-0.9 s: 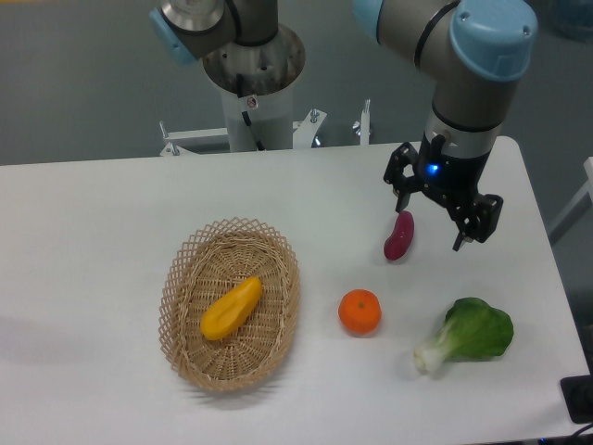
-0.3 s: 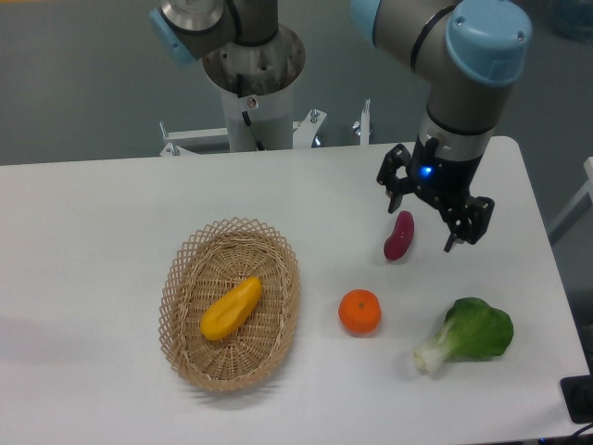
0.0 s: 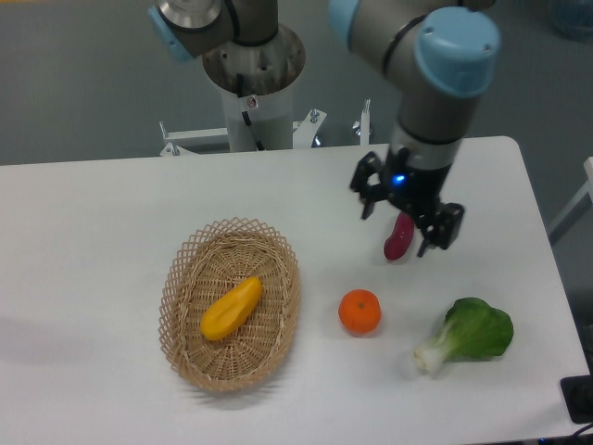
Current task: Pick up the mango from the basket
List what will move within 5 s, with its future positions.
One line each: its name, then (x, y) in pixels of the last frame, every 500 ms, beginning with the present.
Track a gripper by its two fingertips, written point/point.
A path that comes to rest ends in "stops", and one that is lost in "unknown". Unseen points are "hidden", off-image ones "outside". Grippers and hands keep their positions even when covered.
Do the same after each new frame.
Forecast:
yellow mango: (232, 309) (232, 309) (232, 309) (232, 309) (232, 309) (232, 310) (241, 311) (278, 304) (353, 278) (422, 246) (446, 232)
gripper: (423, 249)/(372, 215) (337, 282)/(285, 255) (262, 314)/(215, 290) (245, 330)/(204, 304) (242, 329)/(202, 302) (234, 327)/(214, 314) (234, 328)/(214, 315) (274, 324)/(252, 310) (359, 301)/(334, 286) (432, 257)/(409, 240) (451, 246)/(428, 228)

